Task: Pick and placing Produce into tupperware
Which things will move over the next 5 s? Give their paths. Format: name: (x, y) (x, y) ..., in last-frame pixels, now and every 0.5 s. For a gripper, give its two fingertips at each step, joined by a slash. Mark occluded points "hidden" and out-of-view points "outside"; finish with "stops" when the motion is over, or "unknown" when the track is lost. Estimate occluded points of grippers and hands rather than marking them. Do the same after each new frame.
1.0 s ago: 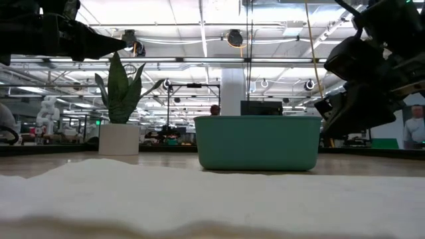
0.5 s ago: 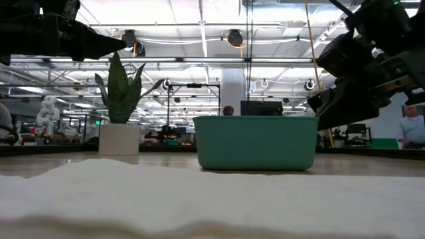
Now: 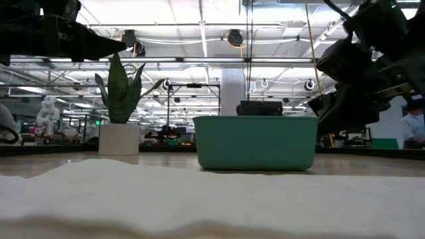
robot's left gripper: (127, 44)/(126, 44) (127, 45)/(126, 44) (127, 46)/(126, 45) (127, 46)/(126, 45) (127, 46)/(126, 45) (127, 46)/(126, 45) (122, 41)/(122, 41) (122, 42)/(122, 42) (110, 32)/(110, 32) (105, 50)/(105, 50) (101, 64)/(101, 64)
robot's right gripper: (309, 127)/(309, 127) (294, 126)/(294, 126) (292, 121)/(292, 121) (293, 121)/(293, 121) (294, 120)/(294, 120) (292, 113)/(292, 113) (304, 79)/(304, 79) (312, 71)/(312, 71) (321, 46)/(321, 46) (330, 39)/(330, 39) (336, 37)/(336, 37)

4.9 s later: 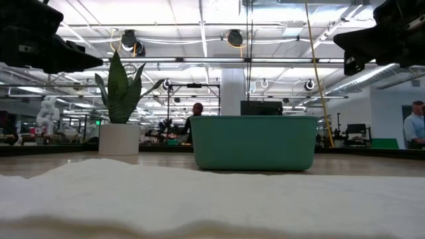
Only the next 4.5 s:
robot's left gripper: (101, 62)/(101, 62) (102, 64)/(102, 64) (102, 64)/(102, 64) (99, 59)/(99, 59) (100, 53)/(100, 53) stops
robot's right gripper: (335, 38)/(335, 38) (341, 35)/(341, 35) (343, 34)/(343, 34) stops

